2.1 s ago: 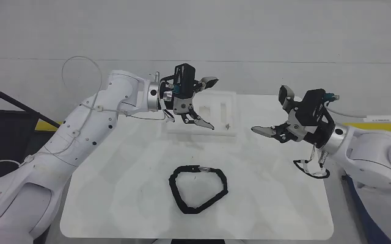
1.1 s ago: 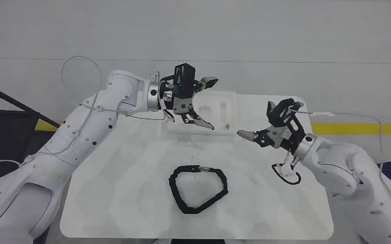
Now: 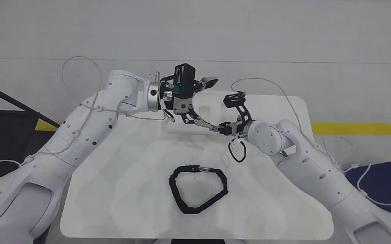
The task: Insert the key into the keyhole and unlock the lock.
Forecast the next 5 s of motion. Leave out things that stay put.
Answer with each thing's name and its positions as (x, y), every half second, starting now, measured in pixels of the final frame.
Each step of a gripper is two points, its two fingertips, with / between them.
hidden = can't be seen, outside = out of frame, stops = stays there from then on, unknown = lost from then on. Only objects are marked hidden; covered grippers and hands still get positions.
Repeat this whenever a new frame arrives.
small silver key: hidden hidden hidden hidden hidden hidden hidden (229, 125) (235, 125) (247, 122) (259, 119)
robot's right gripper: (208, 128)/(236, 122) (208, 128)/(236, 122) (207, 129)/(235, 123) (209, 130)/(237, 126) (218, 128)/(229, 127) (223, 128)/(227, 128) (226, 127)/(227, 127) (229, 124)/(229, 124) (236, 129)/(237, 129) (259, 127)/(260, 126) (271, 120)/(271, 120)

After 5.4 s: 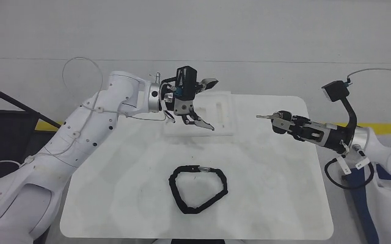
small silver key: (268, 117) (268, 117) (268, 117) (268, 117) (268, 117) (268, 117) (268, 117) (268, 117) (267, 119) (263, 128) (260, 137)
black chain lock: (198, 188) (198, 188) (198, 188) (198, 188) (198, 188) (198, 188) (198, 188) (198, 188) (200, 187) (204, 182) (209, 175)
robot's left gripper: (216, 80)/(213, 130) (205, 118)/(202, 159) (199, 142)/(198, 181) (198, 149)/(195, 187) (199, 151)/(196, 188) (199, 152)/(197, 189) (202, 153)/(201, 189) (203, 162)/(203, 177) (207, 166)/(207, 167) (214, 159)/(214, 160) (221, 151)/(221, 153)
robot's right gripper: (271, 120)/(271, 120) (271, 120)/(271, 120) (271, 120)/(271, 120) (271, 120)/(271, 120) (271, 120)/(271, 120) (271, 120)/(271, 120) (271, 120)/(271, 120) (271, 120)/(271, 120) (271, 120)/(271, 120) (266, 127)/(266, 127) (263, 144)/(263, 144)

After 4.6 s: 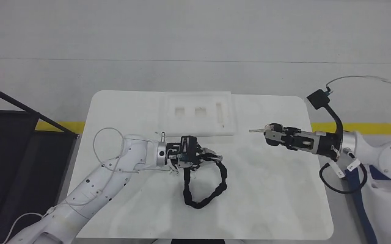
small silver key: (261, 130) (259, 140) (258, 148) (256, 152) (249, 164) (249, 162) (250, 158) (251, 156) (252, 155) stops
black chain lock: (205, 181) (211, 174) (217, 167) (219, 159) (222, 159) (224, 160) (225, 162) stops
robot's left gripper: (216, 157)/(216, 158) (223, 150)/(223, 152) (226, 150)/(226, 152) (229, 150)/(229, 152) (232, 153)/(233, 154) (234, 154)/(234, 155) (236, 155)/(236, 157) stops
robot's right gripper: (264, 133)/(264, 133) (262, 148)/(262, 148) (261, 152)/(261, 152) (260, 153)/(260, 153) (253, 167)/(253, 167) (251, 166)/(251, 166) (250, 160)/(251, 161) (254, 160)/(254, 160) (255, 155)/(255, 156) stops

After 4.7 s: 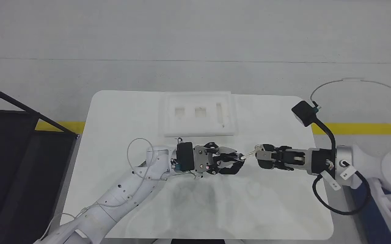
small silver key: (252, 153) (252, 152) (249, 154) (248, 154) (248, 151) (248, 146) (248, 144) stops
robot's left gripper: (237, 155)/(237, 157) (237, 155)/(238, 157) (238, 154)/(238, 156) (238, 153)/(238, 155) (234, 148)/(234, 149) (234, 152)/(234, 153) (233, 151)/(234, 152) (233, 149)/(234, 151) (234, 146)/(235, 148) stops
robot's right gripper: (255, 155)/(255, 155) (254, 154)/(255, 154) (252, 154)/(253, 154) (249, 157)/(249, 158) (248, 153)/(249, 153) (249, 146)/(250, 146) (249, 144)/(250, 144) (253, 143)/(253, 143) (248, 144)/(248, 144) stops

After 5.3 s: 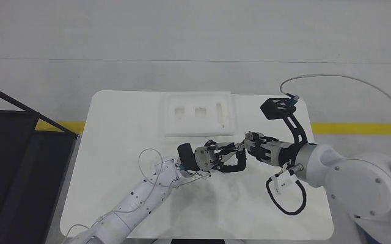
black chain lock: (229, 159) (227, 157) (227, 158) (222, 156) (219, 149) (214, 157) stops
robot's left gripper: (235, 145)/(236, 147) (233, 143)/(234, 144) (234, 145)/(235, 146) (234, 141)/(235, 142) (230, 138)/(231, 140) (227, 143)/(227, 145) (229, 142)/(229, 143) (232, 143)/(232, 145) (234, 145)/(234, 147) (229, 145)/(229, 147) (225, 146)/(225, 148)
robot's right gripper: (244, 142)/(244, 142) (239, 145)/(239, 145) (238, 149)/(238, 149) (230, 143)/(262, 135) (238, 163)/(270, 130) (247, 171)/(275, 133) (236, 173)/(259, 129) (228, 181)/(248, 134) (228, 181)/(248, 134) (245, 166)/(265, 120) (242, 160)/(253, 128)

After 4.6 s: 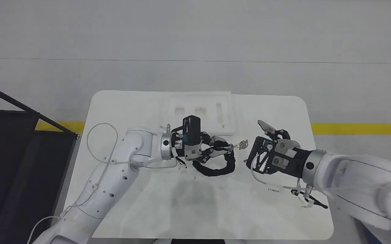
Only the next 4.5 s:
small silver key: (241, 145) (239, 147) (237, 149) (237, 151) (237, 152) (234, 151) (232, 149) (225, 161) (222, 168) (222, 168)
robot's left gripper: (228, 146)/(228, 147) (225, 147)/(225, 148) (225, 147)/(225, 149) (225, 148)/(225, 149) (226, 149)/(226, 151) (227, 149)/(227, 151) (217, 148)/(217, 150) (215, 157)/(215, 163) (214, 110)/(217, 153) (217, 80)/(218, 130)
robot's right gripper: (245, 165)/(262, 122) (240, 161)/(250, 129) (233, 155)/(237, 140) (232, 155)/(235, 147) (233, 155)/(235, 151) (232, 153)/(234, 151) (238, 154)/(258, 132) (255, 158)/(277, 129) (256, 153)/(277, 119) (261, 130)/(281, 95)

